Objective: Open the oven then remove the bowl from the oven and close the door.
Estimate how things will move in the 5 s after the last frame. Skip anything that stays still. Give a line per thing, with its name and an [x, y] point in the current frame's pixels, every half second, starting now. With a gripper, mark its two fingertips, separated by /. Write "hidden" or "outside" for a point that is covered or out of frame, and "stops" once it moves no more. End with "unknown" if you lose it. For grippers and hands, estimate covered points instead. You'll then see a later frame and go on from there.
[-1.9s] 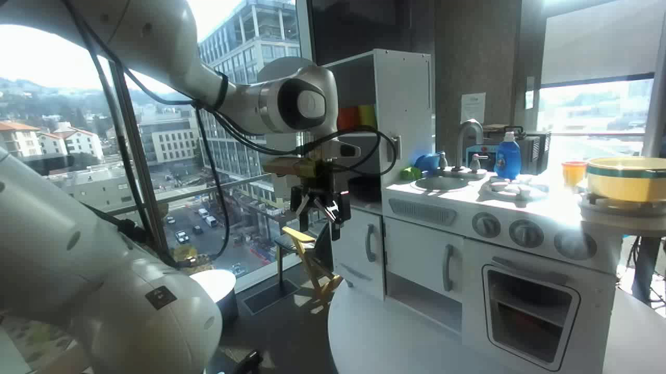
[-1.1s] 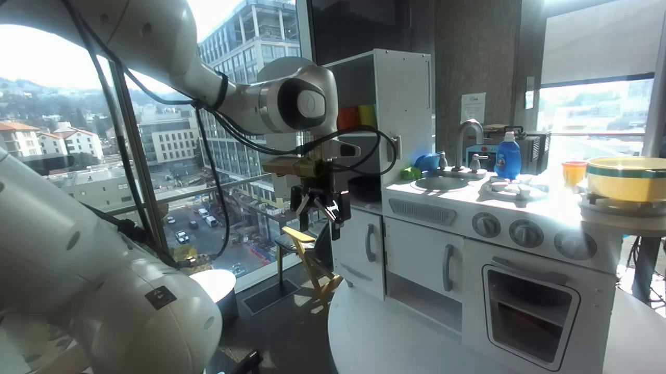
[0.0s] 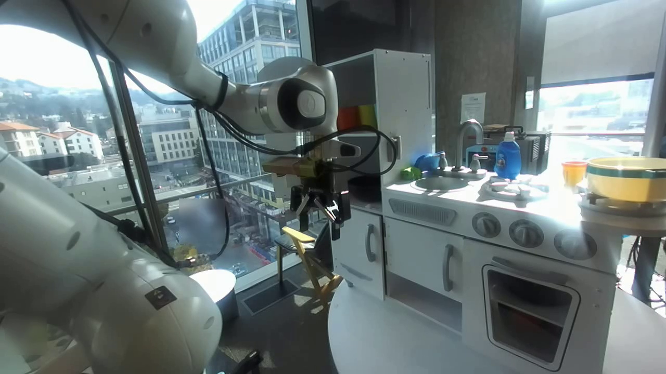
gripper: [337, 239]/[307, 232] [317, 257]/[288, 245] [333, 287]/[305, 269] [378, 297]/[355, 272] [428, 289]/[410, 261] [450, 315]/[444, 282] [463, 318]/[470, 283] [464, 309]/[473, 275] [488, 311]/[503, 276] [491, 306]/[511, 269] [467, 283]/[482, 246]

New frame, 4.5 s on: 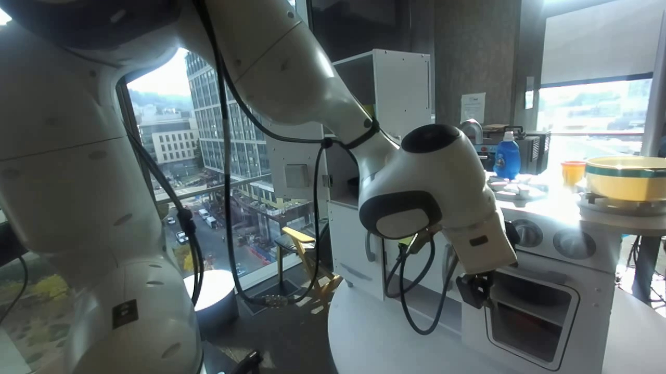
white toy oven door: [533, 311] [533, 311] [533, 311] [533, 311] [533, 312] [534, 318] [549, 343] [586, 340] [612, 339] [614, 339] [603, 340]
gripper: [490, 305]/[511, 267] [465, 281]/[481, 245] [471, 296]/[485, 260] [493, 302]/[506, 265] [504, 308]/[516, 271] [528, 321]/[533, 280] [587, 291]/[578, 243] [534, 234]/[515, 192] [480, 255]/[456, 218] [466, 282]/[436, 247] [447, 342]/[422, 302]

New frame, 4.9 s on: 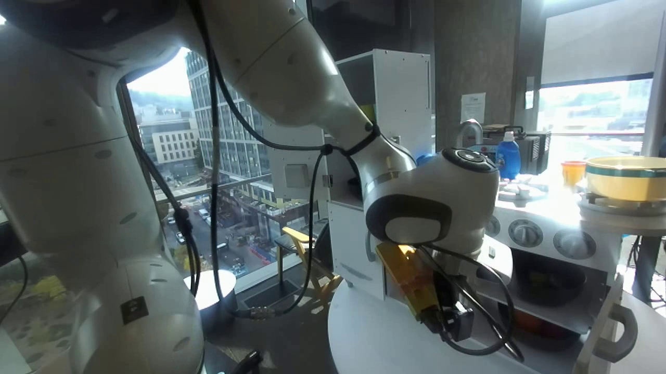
white toy oven door: [605, 340] [590, 340] [576, 341] [562, 342] [559, 343] [556, 343] [562, 342] [572, 342] [583, 341] [599, 340] [619, 339]
gripper: [447, 338]/[420, 299] [457, 354]/[444, 311] [470, 346]/[468, 306] [468, 350]/[466, 310] [478, 362]/[490, 320] [502, 331]/[511, 289] [507, 347]/[516, 303] [541, 361]/[549, 312] [548, 373]/[547, 321] outside/[550, 331] outside/[525, 320]

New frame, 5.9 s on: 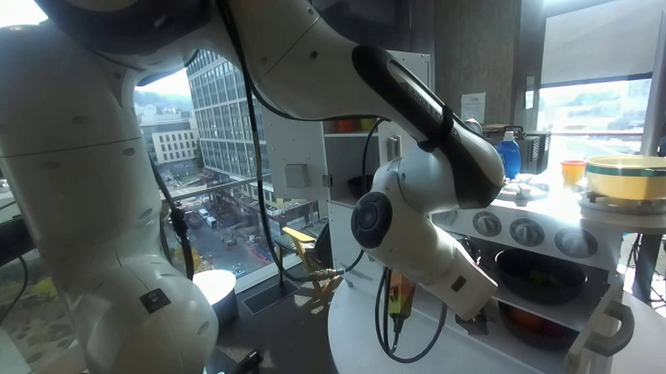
white toy oven door: [599, 340] [576, 342] [555, 343] [548, 341] [556, 342] [565, 343] [570, 343] [574, 343] [587, 341] [600, 339] [600, 339]
gripper: [490, 321]/[483, 273] [486, 315]/[483, 272] [479, 317]/[480, 279] [482, 320]/[489, 284] [504, 342]/[511, 302] [532, 366]/[536, 321] [549, 372]/[551, 325] [553, 363]/[552, 316] [553, 349]/[547, 302] [550, 333]/[550, 288] [527, 311]/[527, 269]

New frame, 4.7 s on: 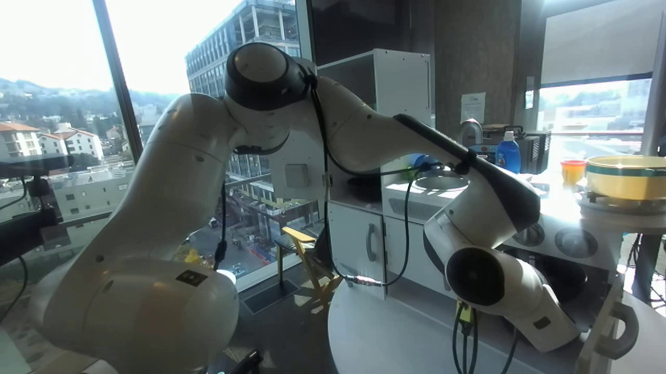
white toy oven door: [606, 339] [596, 340] [586, 341] [584, 342] [590, 341] [586, 341] [590, 340] [594, 340] [589, 341] [569, 343] [554, 341]
black bowl: [540, 278] [537, 277] [533, 275] [532, 276] [536, 284] [535, 291] [522, 302] [509, 314] [492, 331] [467, 358] [435, 362]
gripper: [543, 322]/[544, 278] [516, 307]/[516, 267] [513, 295]/[513, 279] [522, 300]/[522, 298] [540, 305]/[540, 303] [558, 308]/[558, 306] [555, 316]/[554, 315] [538, 327]/[537, 325] [527, 351]/[526, 350] outside outside

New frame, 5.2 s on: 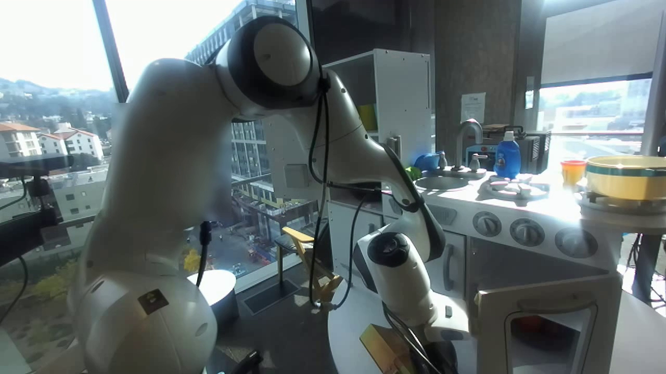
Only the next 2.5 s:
white toy oven door: [547, 341] [539, 333] [536, 326] [534, 318] [533, 312] [533, 311]
black bowl: [421, 364] [411, 368] stops
gripper: outside outside outside outside/[443, 353] [533, 332]/[499, 297] [569, 331]/[534, 290]

